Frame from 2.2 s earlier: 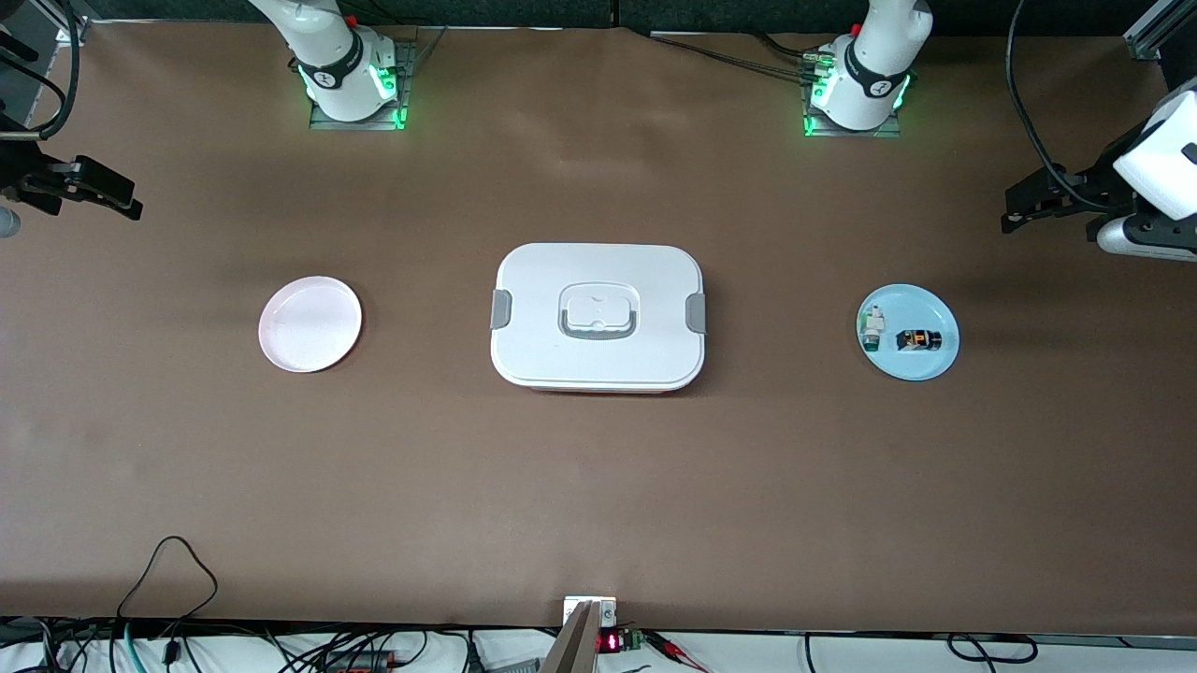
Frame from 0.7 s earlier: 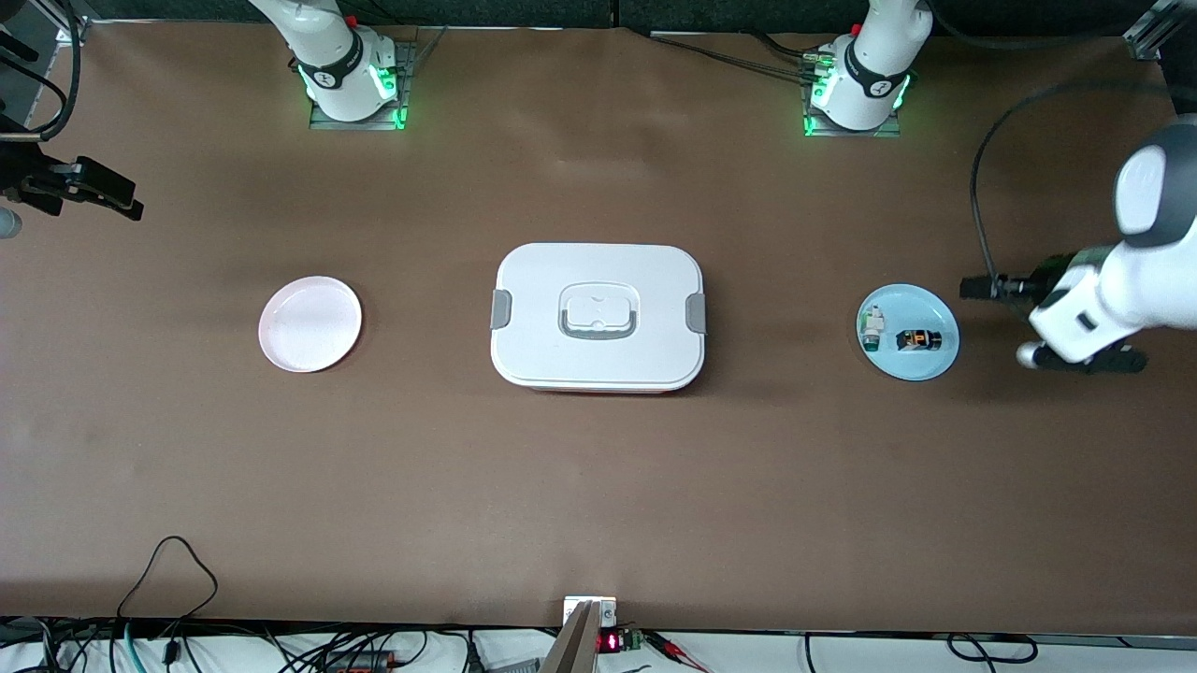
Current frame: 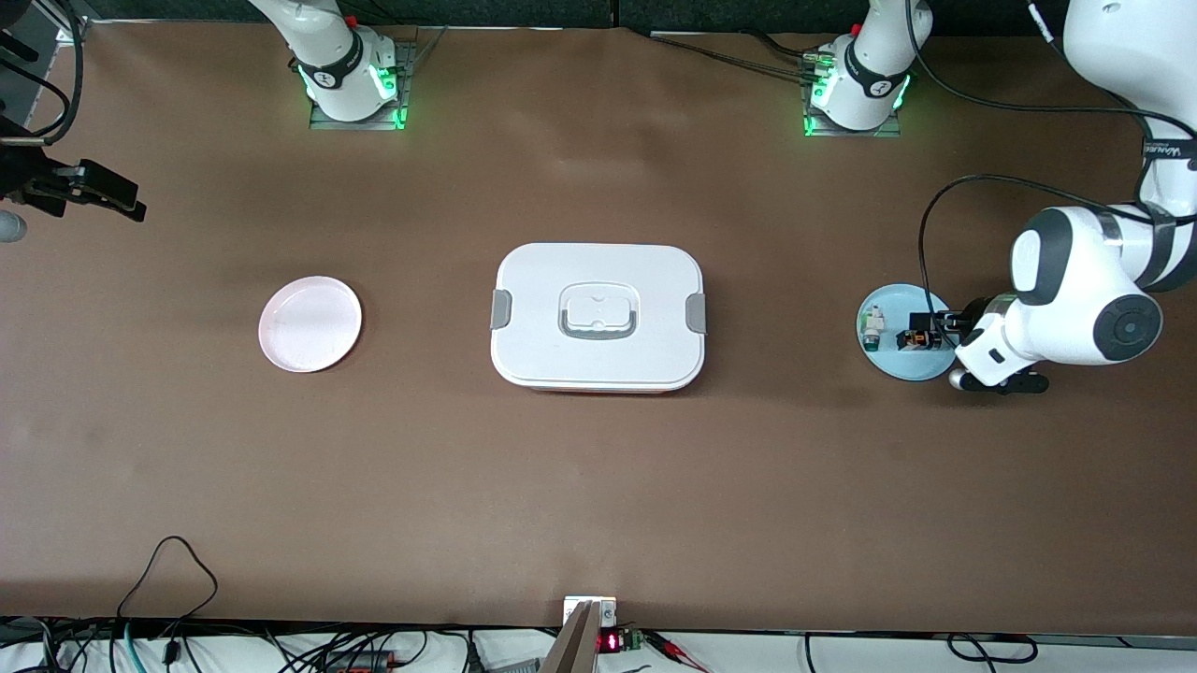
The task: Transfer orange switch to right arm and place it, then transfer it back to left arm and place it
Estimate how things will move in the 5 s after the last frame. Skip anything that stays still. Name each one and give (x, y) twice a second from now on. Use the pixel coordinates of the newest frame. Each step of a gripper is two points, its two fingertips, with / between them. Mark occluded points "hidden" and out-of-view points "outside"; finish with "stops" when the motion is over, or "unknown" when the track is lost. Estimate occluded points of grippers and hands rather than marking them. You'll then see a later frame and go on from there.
orange and black switch: (918, 340) (918, 340) (918, 340) (918, 340) (919, 340) (907, 320) (864, 264) (791, 178) (688, 109) (609, 125) (567, 141)
robot's left gripper: (913, 322)/(965, 323) (906, 331)/(955, 332) (902, 334)/(950, 336) (898, 336)/(945, 338) (903, 337)/(938, 338) (911, 324)/(949, 326) (858, 260)/(897, 255) (786, 175)/(828, 163) (679, 117)/(717, 79) (547, 145)/(577, 98) (554, 160)/(583, 111)
robot's right gripper: (66, 210)/(139, 214) (71, 212)/(144, 217) (79, 218)/(150, 223) (80, 220)/(151, 224) (96, 230)/(164, 234) (103, 236)/(171, 239) (154, 226)/(211, 221) (254, 227)/(290, 206) (383, 239)/(408, 208) (422, 243)/(425, 212) (452, 237)/(438, 204)

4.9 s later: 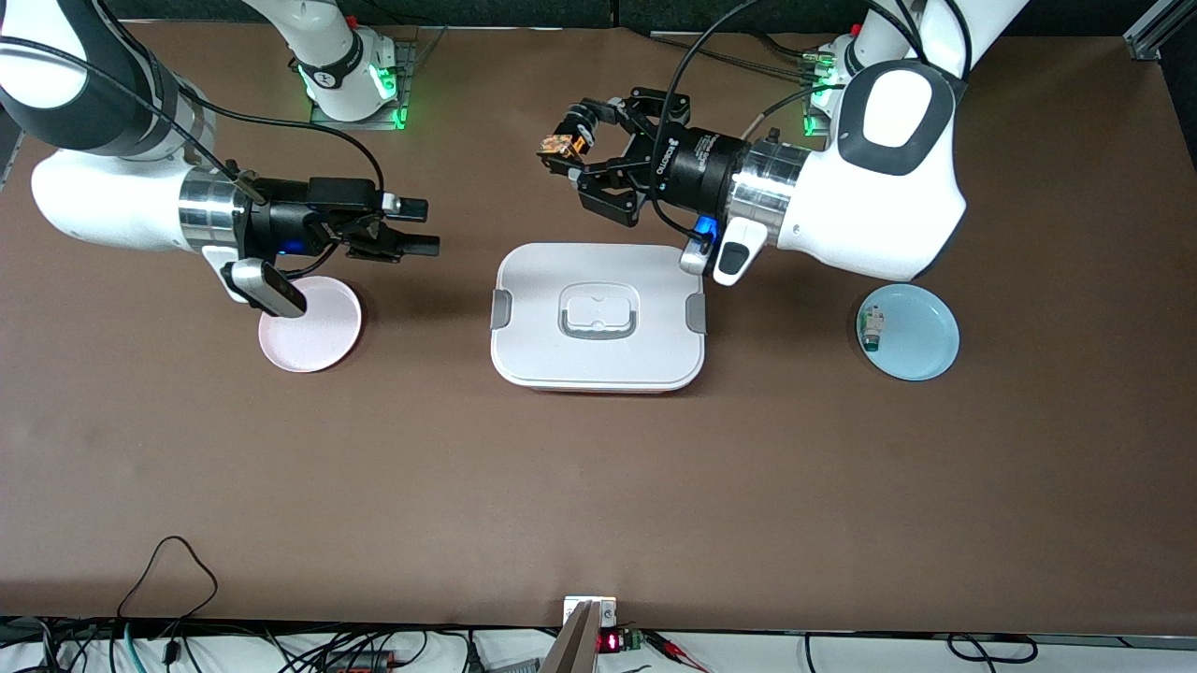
robot's right gripper: (439, 245)/(429, 212) (492, 213)/(474, 178) (522, 194)/(495, 159) (543, 184)/(519, 148) (559, 180)/(534, 141) (574, 181)/(551, 141) (577, 180)/(552, 137) (579, 187)/(554, 131) (589, 181)/(565, 126) (596, 177)/(575, 127) (598, 164)/(588, 138)

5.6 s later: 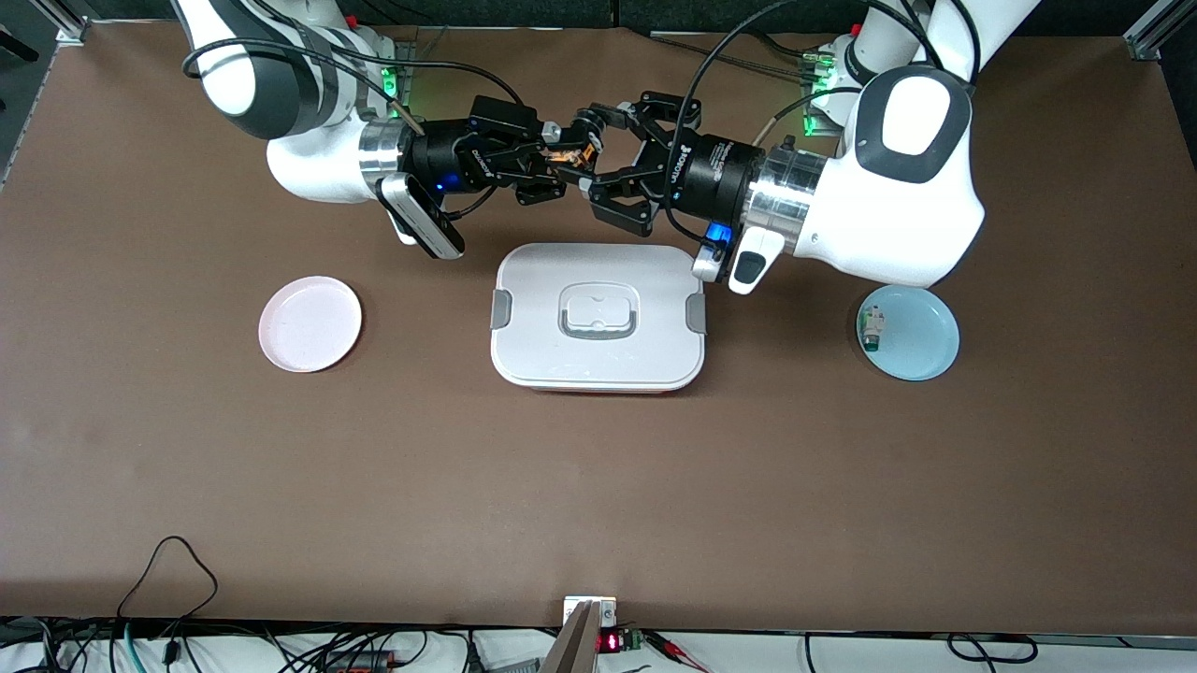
orange and black switch: (576, 148) (564, 158) (548, 172) (519, 199) (469, 237) (412, 269) (361, 293) (327, 299) hidden hidden hidden
robot's left gripper: (561, 168)/(589, 114) (572, 188)/(606, 117) (572, 188)/(606, 117) (597, 160)/(645, 118) (643, 159)/(705, 146) (725, 169)/(798, 162) (797, 200)/(872, 201) (822, 187)/(899, 184) (903, 199)/(979, 196) (958, 219)/(1032, 218) (959, 216)/(1032, 215)
robot's right gripper: (597, 162)/(588, 138) (595, 163)/(586, 139) (569, 186)/(561, 163) (535, 218)/(532, 195) (484, 257)/(488, 236) (431, 287)/(439, 270) (360, 307)/(373, 289) (320, 312)/(335, 294) (289, 326)/(303, 308) (262, 341)/(275, 322) (276, 349)/(281, 329)

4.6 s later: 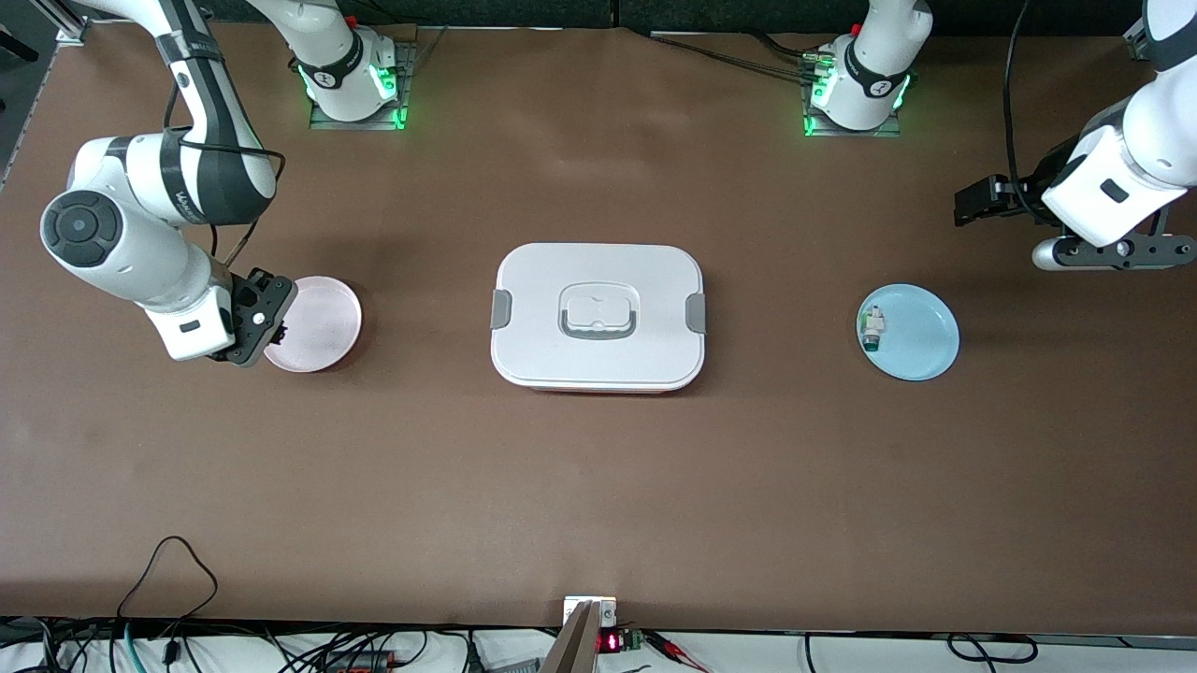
robot's right gripper: (261, 342)/(273, 323) (278, 347)/(283, 327) (302, 329)/(305, 310) (305, 327)/(308, 308) (310, 331)/(313, 314) (306, 338)/(313, 308) (260, 355)/(279, 307) (217, 366)/(256, 318) (225, 317)/(282, 289) (213, 271)/(273, 260) (70, 256)/(150, 256)

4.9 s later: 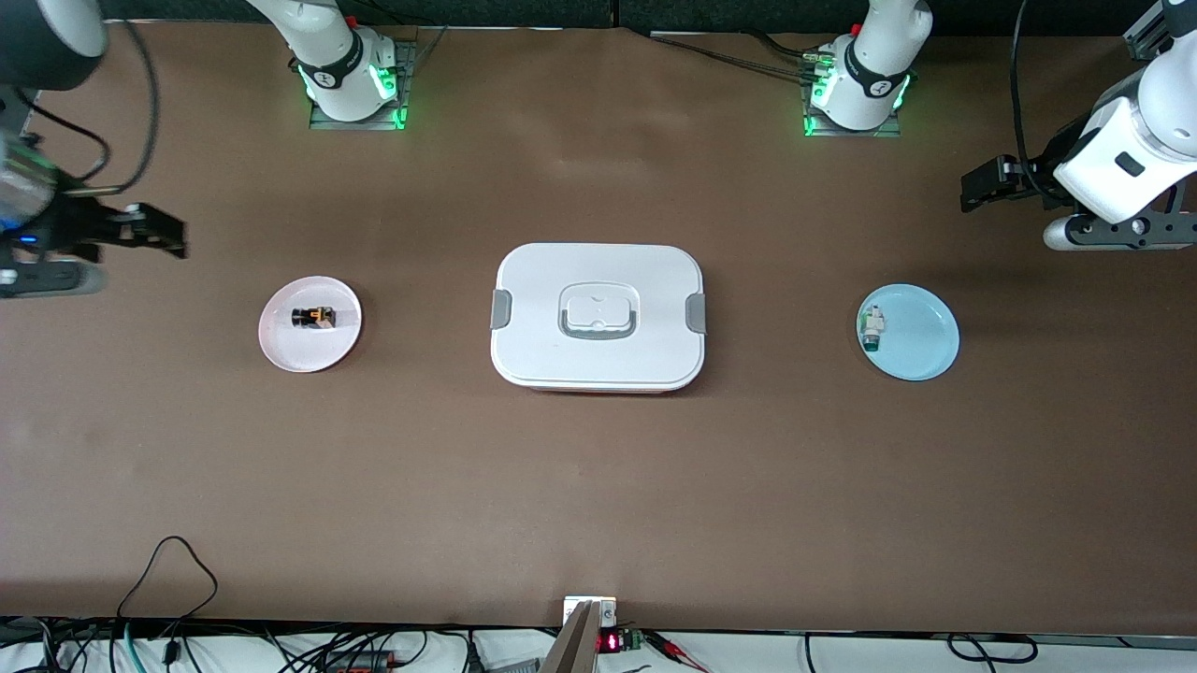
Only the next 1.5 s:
robot's right gripper: (105, 255)/(183, 251) (44, 261)/(125, 265) (57, 268)/(133, 273) (72, 248)/(143, 253)

